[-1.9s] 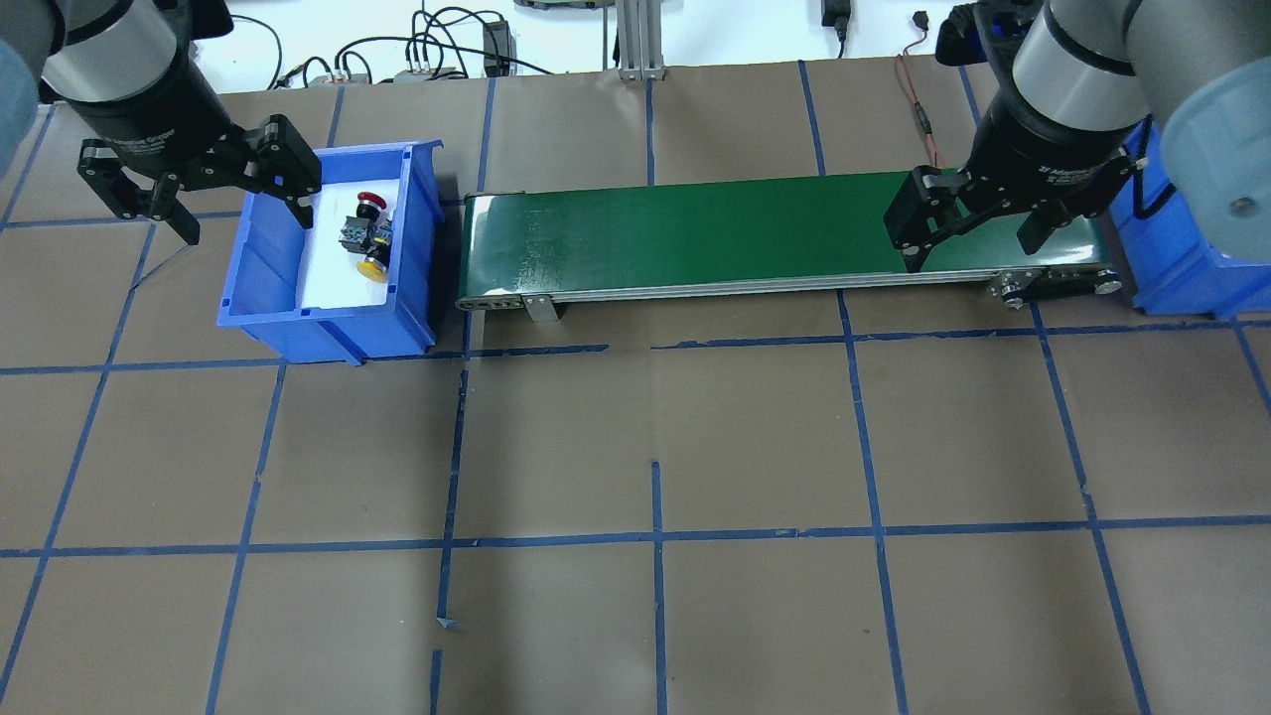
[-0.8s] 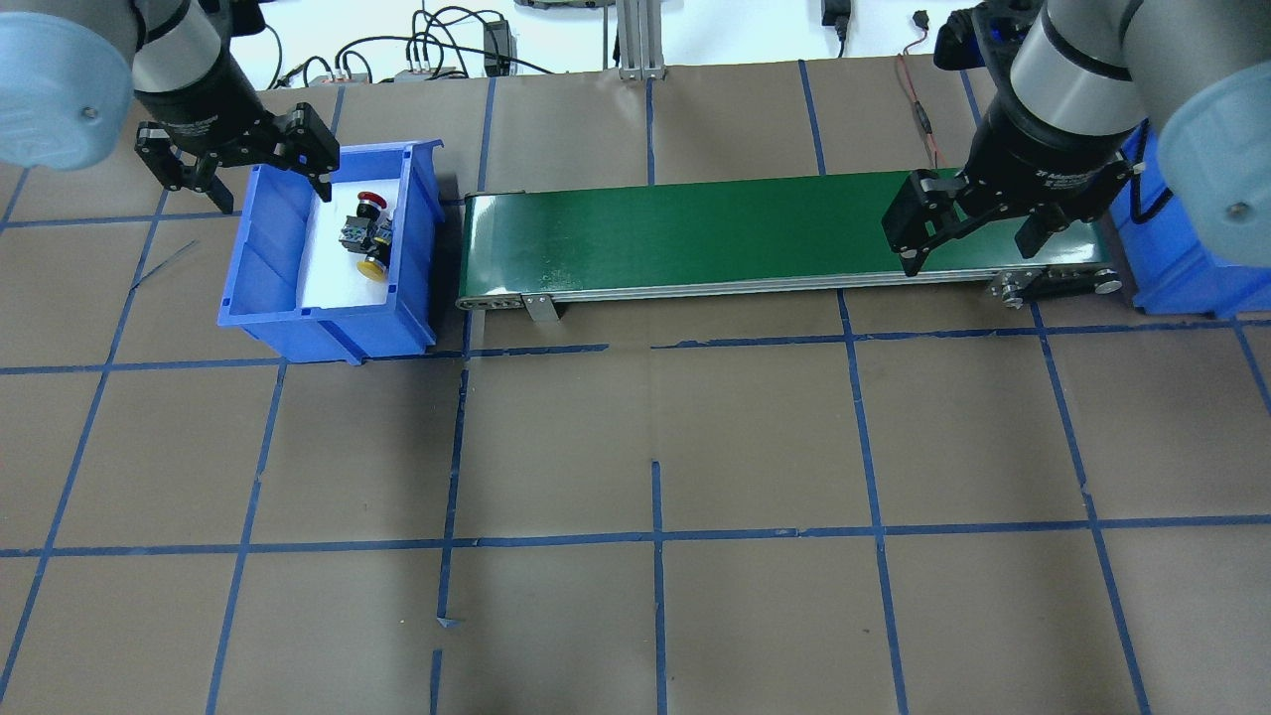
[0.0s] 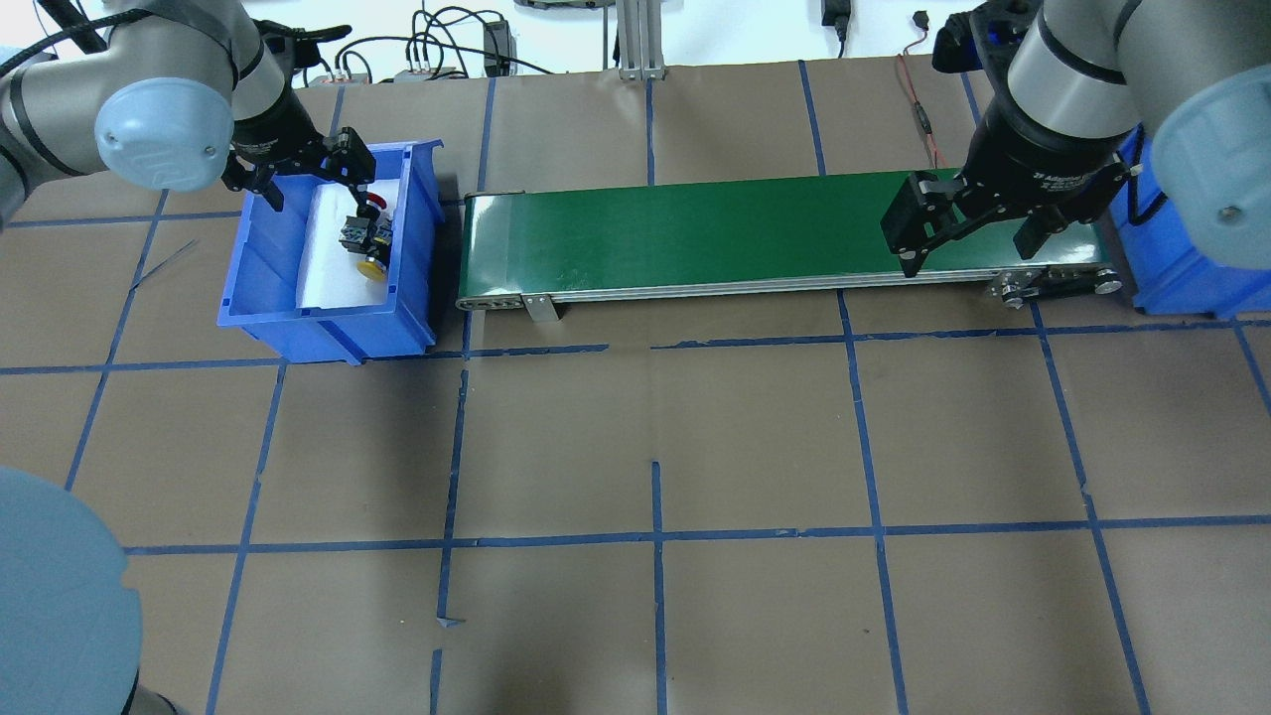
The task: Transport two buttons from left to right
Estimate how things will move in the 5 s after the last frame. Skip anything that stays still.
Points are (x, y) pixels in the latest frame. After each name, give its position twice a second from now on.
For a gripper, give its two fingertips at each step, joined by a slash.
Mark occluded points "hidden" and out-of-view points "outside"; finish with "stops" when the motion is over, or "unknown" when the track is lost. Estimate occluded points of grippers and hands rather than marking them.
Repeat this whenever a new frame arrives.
robot's left gripper: (284, 204)/(360, 199) (295, 206)/(366, 202) (310, 223)/(374, 221) (319, 238)/(378, 236) (327, 246)/(375, 245) (336, 268)/(382, 266) (342, 275)/(387, 274) (343, 274)/(388, 273) stops

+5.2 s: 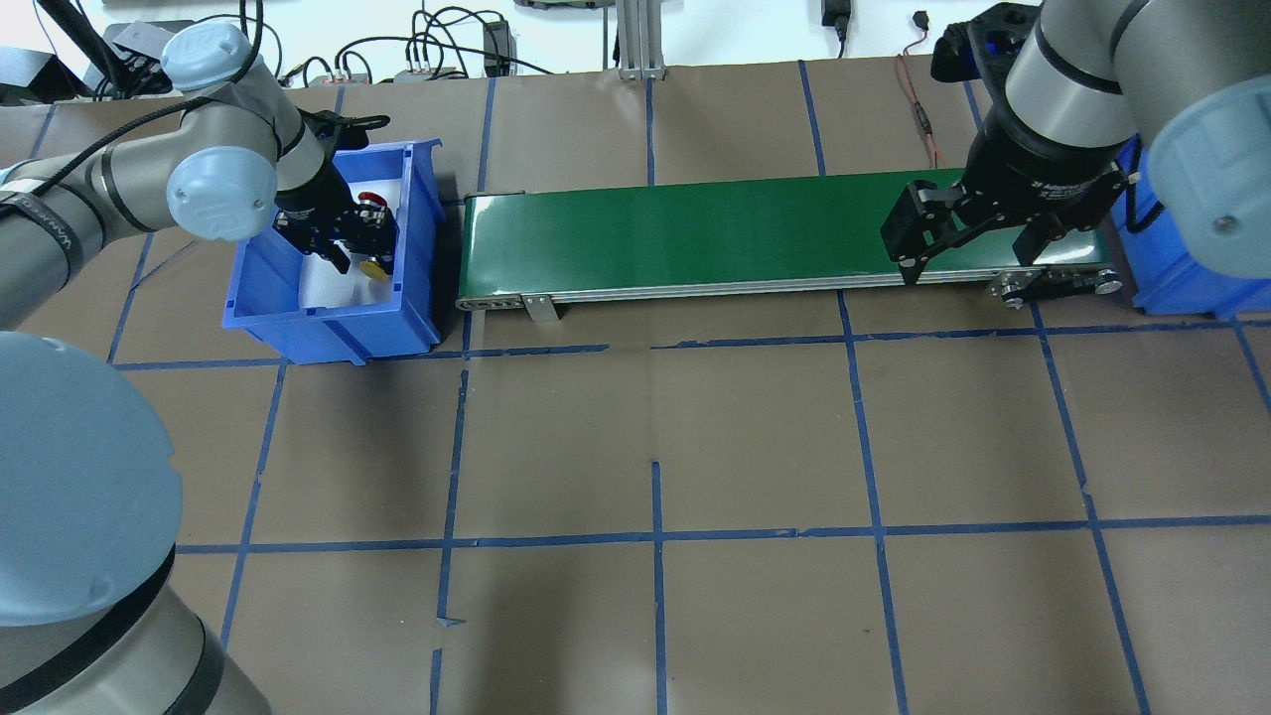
yellow push button: (377, 254) (377, 252) (372, 241) (352, 223) (325, 199) (350, 172) (438, 161) (517, 177) (553, 200) (591, 238) (597, 236)
robot's left gripper: (348, 267)/(390, 267) (353, 268)/(387, 269) (351, 260)/(376, 260) (325, 241)/(352, 241) (284, 220)/(316, 220) (315, 201)/(350, 199) (411, 183)/(444, 181) (494, 197)/(524, 195) (527, 216)/(556, 214) (506, 214)/(574, 209) (439, 169)/(513, 159)
robot's right gripper: (909, 276)/(1015, 260) (909, 276)/(1015, 260) (909, 277)/(1014, 261) (909, 281)/(1013, 266) (908, 294)/(1012, 278) (908, 294)/(1012, 278) (909, 291)/(1012, 275) (910, 280)/(1013, 263) (911, 263)/(1015, 246) (911, 240)/(1015, 222) (908, 241)/(1011, 223)

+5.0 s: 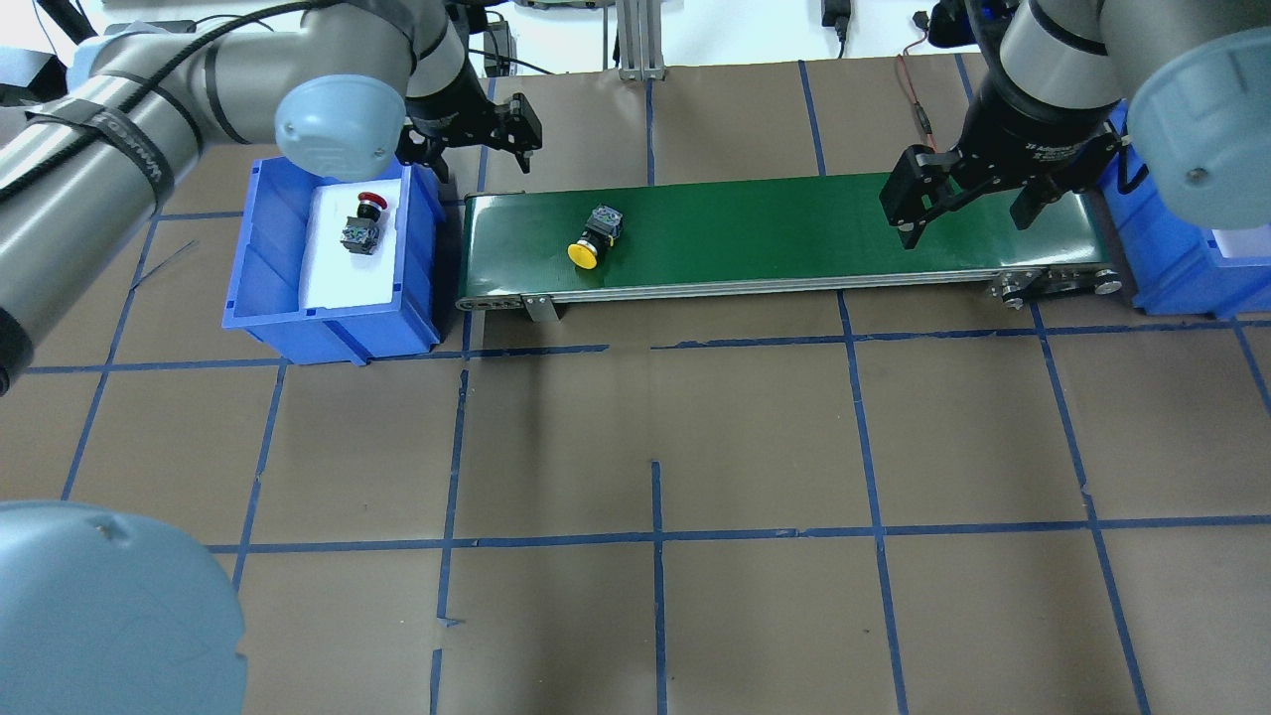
yellow push button: (596, 236) (605, 236) (615, 236) (627, 235) (637, 234) (648, 232) (661, 232) (670, 232) (682, 231) (694, 230) (704, 230)
red push button: (363, 222) (363, 222) (363, 222) (363, 222) (363, 222) (363, 222) (363, 222) (363, 222) (361, 219) (352, 206) (338, 183)
robot's left gripper: (449, 175)/(524, 166) (345, 142)/(420, 129) (316, 159)/(386, 144) (314, 177)/(381, 165) (324, 191)/(381, 185) (325, 204)/(379, 199) (333, 218)/(384, 215) (340, 232)/(390, 229) (351, 232)/(381, 230) (344, 220)/(371, 219) (325, 193)/(354, 191)
robot's right gripper: (909, 240)/(1012, 223) (905, 245)/(1007, 228) (906, 247)/(1009, 231) (908, 247)/(1011, 231) (903, 245)/(1006, 234) (885, 222)/(982, 216) (865, 212)/(956, 217) (821, 198)/(903, 213) (775, 175)/(853, 190) (736, 171)/(809, 185) (724, 183)/(795, 196)

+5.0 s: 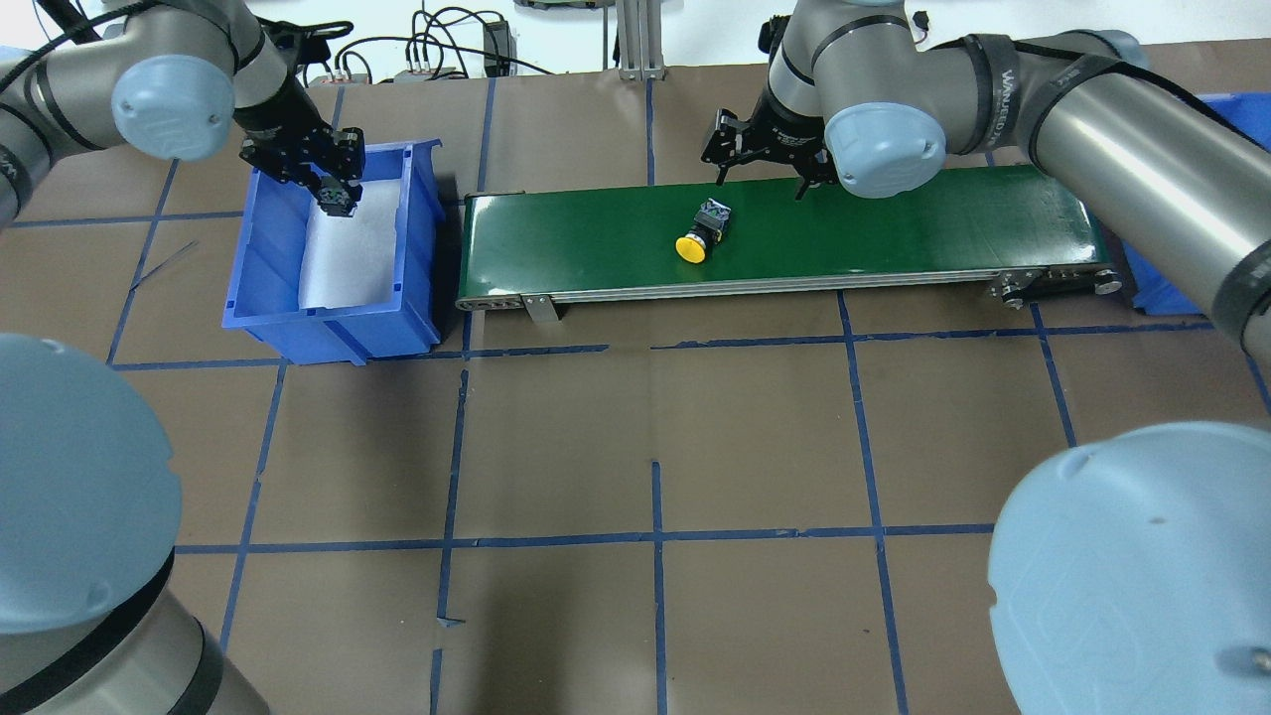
yellow push button: (703, 230) (716, 229) (727, 228) (738, 228) (746, 228) (750, 228) (791, 213) (883, 190) (1014, 180) (1193, 184) hidden
red push button: (338, 187) (343, 151) (412, 152) (481, 164) (513, 195) (523, 222) (541, 229) (554, 228) (565, 228) (575, 227) (586, 226)
robot's left gripper: (327, 196)/(356, 194) (328, 163)/(361, 159) (407, 149)/(440, 142) (471, 169)/(503, 163) (500, 206)/(531, 200) (505, 229)/(538, 223) (482, 219)/(543, 207) (422, 177)/(496, 158) (373, 164)/(460, 142) (352, 160)/(444, 136) (350, 149)/(445, 125)
robot's right gripper: (724, 181)/(796, 194) (723, 186)/(792, 199) (721, 191)/(788, 204) (721, 198)/(787, 210) (727, 202)/(782, 213) (742, 212)/(772, 217) (767, 198)/(797, 200) (862, 171)/(893, 169) (978, 163)/(1011, 159) (1159, 166)/(1192, 158) (1256, 157)/outside

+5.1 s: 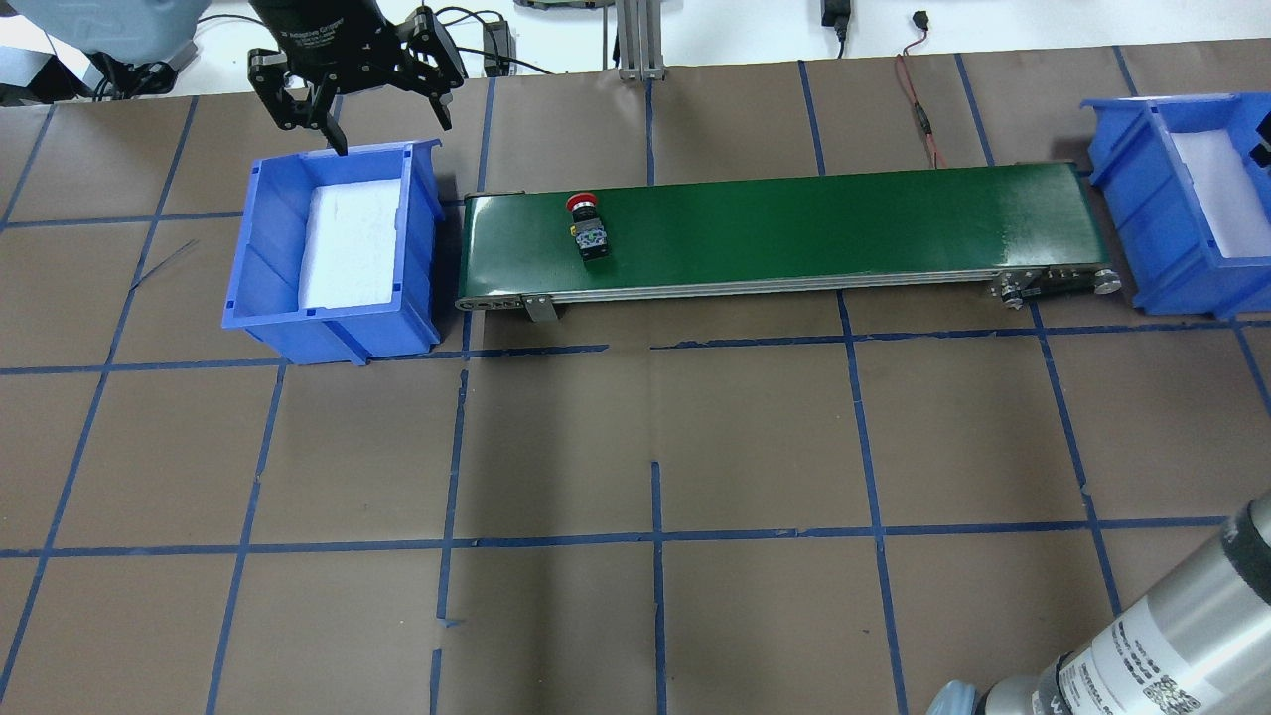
red push button: (588, 226) (599, 226) (610, 225) (621, 224) (631, 222) (641, 222) (651, 220) (659, 220) (675, 220) (687, 220) (699, 219)
robot's left gripper: (349, 148)/(443, 124) (336, 155)/(431, 136) (335, 153)/(430, 136) (339, 152)/(433, 136) (344, 155)/(438, 141) (341, 154)/(435, 140) (341, 154)/(435, 140) (339, 153)/(434, 140) (360, 149)/(454, 129) (339, 181)/(436, 165) (331, 188)/(428, 171)
robot's right gripper: (1264, 157)/outside (1248, 181)/outside (1220, 207)/(1246, 200) (1214, 209)/(1241, 201) (1206, 212)/(1249, 200) (1234, 184)/outside (1240, 125)/outside (1071, 95)/(1120, 78) (925, 97)/(977, 87) (801, 134)/(852, 126) (743, 192)/(794, 186)

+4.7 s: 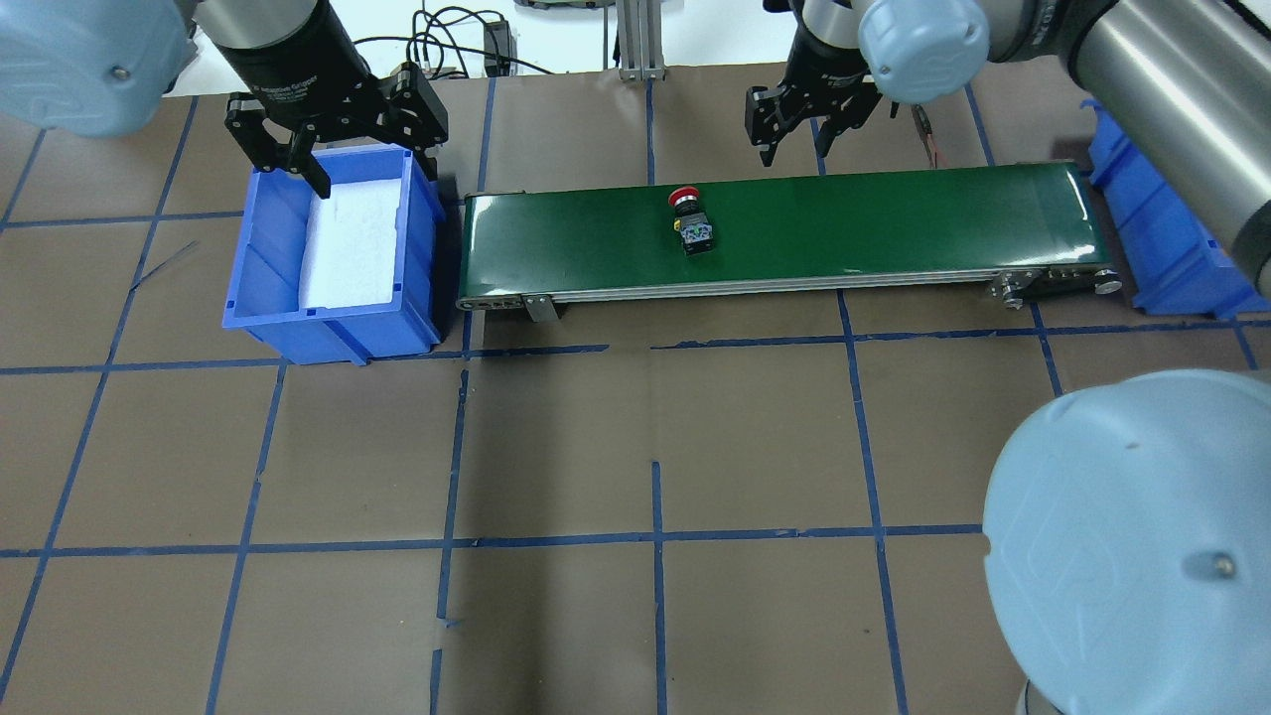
red push button: (691, 220) (704, 219) (715, 219) (726, 219) (749, 215) (848, 189) (1012, 155) (1178, 131) (1239, 125) (1227, 128) (1215, 131)
robot's left gripper: (334, 190)/(431, 174) (330, 187)/(428, 170) (323, 165)/(421, 146) (290, 161)/(388, 140) (287, 169)/(385, 151) (287, 168)/(385, 157) (277, 153)/(377, 143) (277, 158)/(377, 148) (273, 165)/(374, 155) (280, 171)/(378, 161) (284, 170)/(382, 160)
robot's right gripper: (771, 159)/(822, 151) (736, 202)/(786, 196) (708, 230)/(758, 222) (709, 241)/(757, 234) (727, 239)/(758, 234) (821, 210)/(850, 204) (1014, 177)/(1042, 166) (1211, 156)/(1240, 144) outside (1248, 139)/outside (1222, 150)/(1247, 140)

